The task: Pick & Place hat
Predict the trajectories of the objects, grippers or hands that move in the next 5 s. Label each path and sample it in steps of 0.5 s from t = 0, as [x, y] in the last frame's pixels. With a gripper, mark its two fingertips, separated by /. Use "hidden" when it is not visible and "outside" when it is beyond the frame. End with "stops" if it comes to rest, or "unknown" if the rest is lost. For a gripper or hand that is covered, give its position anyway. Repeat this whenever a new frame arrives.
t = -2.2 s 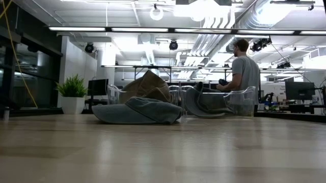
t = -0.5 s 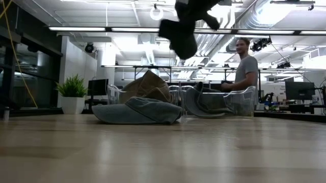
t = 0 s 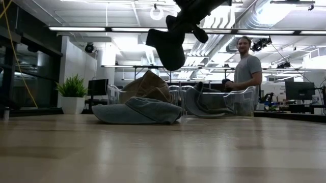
dark navy cap: [168, 45] [186, 38] [192, 26] [199, 24] [196, 42] [197, 61] [206, 75] [212, 78] [218, 81] stops
robot's right gripper: [167, 34]/[167, 34] [187, 32]/[187, 32] [194, 18]/[194, 18] [202, 14]/[202, 14] [198, 31]/[198, 31] [202, 56]/[202, 56] [211, 76]/[211, 76] [218, 86]/[219, 86] [227, 93]/[228, 93] [224, 93]/[227, 93] [226, 87]/[230, 86]

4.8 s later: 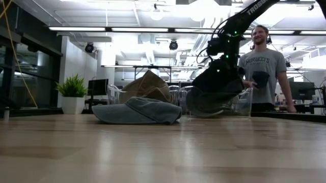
gray-green cap: [139, 111] [139, 111] [139, 111] [139, 111] [139, 111] [139, 111] [139, 111] [139, 111] [150, 110] [164, 95] [158, 61]
robot's left gripper: outside outside outside outside [88, 24]/[91, 11] [79, 77]/[93, 64] [86, 105]/[104, 91] [103, 119]/[120, 104] [121, 103]/[122, 102] [139, 70]/[139, 70] [137, 17]/[137, 17]
robot's right gripper: [224, 91]/[229, 92] [226, 81]/[230, 81] [226, 68]/[229, 67] [201, 39]/[203, 44] [192, 36]/[194, 44] [197, 51]/[199, 62] [198, 51]/[199, 61] [198, 52]/[199, 62] [200, 40]/[201, 51] [209, 9]/[208, 24] outside/[212, 6]

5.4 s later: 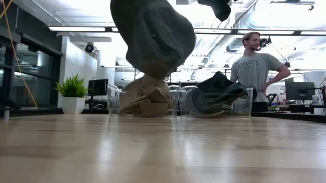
gray-green cap: [154, 34] [161, 34] [166, 32] [167, 30] [169, 31] [175, 37] [194, 39] [213, 35] [217, 68] [218, 79] [218, 78]
robot's left gripper: outside outside outside outside outside outside outside [109, 10]/outside [98, 24]/[100, 10] [95, 20]/[96, 5] [94, 19]/[95, 4]
robot's right gripper: outside/[198, 2] outside outside/[177, 7] [181, 1]/[175, 12] [178, 7]/[178, 8] [178, 21]/[178, 21] [193, 39]/[193, 39] [207, 38]/[207, 38] [212, 68]/[212, 68] [216, 81]/[215, 80] [217, 82]/[216, 80]

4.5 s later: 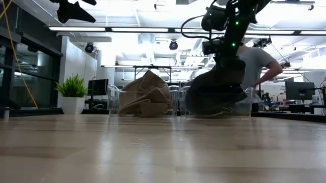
gray-green cap: [218, 79] [218, 78] [219, 79] [219, 83] [220, 88] [220, 92] stops
robot's left gripper: [95, 20]/[96, 5] [94, 19]/[95, 4] [93, 21]/[94, 6] [91, 21]/[92, 5] [91, 20]/[91, 3] [91, 20]/[91, 3] [91, 20]/[91, 3] [90, 18]/[89, 0] [74, 14]/outside [72, 36]/[71, 18] [82, 42]/[81, 24]
robot's right gripper: [216, 81]/[215, 80] [217, 82]/[216, 80] [210, 68]/[212, 68] [207, 62]/[209, 63] [204, 76]/[204, 77] [206, 103]/[206, 103] [203, 93]/[203, 93] [198, 52]/[198, 52] [208, 16]/[208, 16] [224, 29]/[224, 29] [244, 30]/[244, 30]

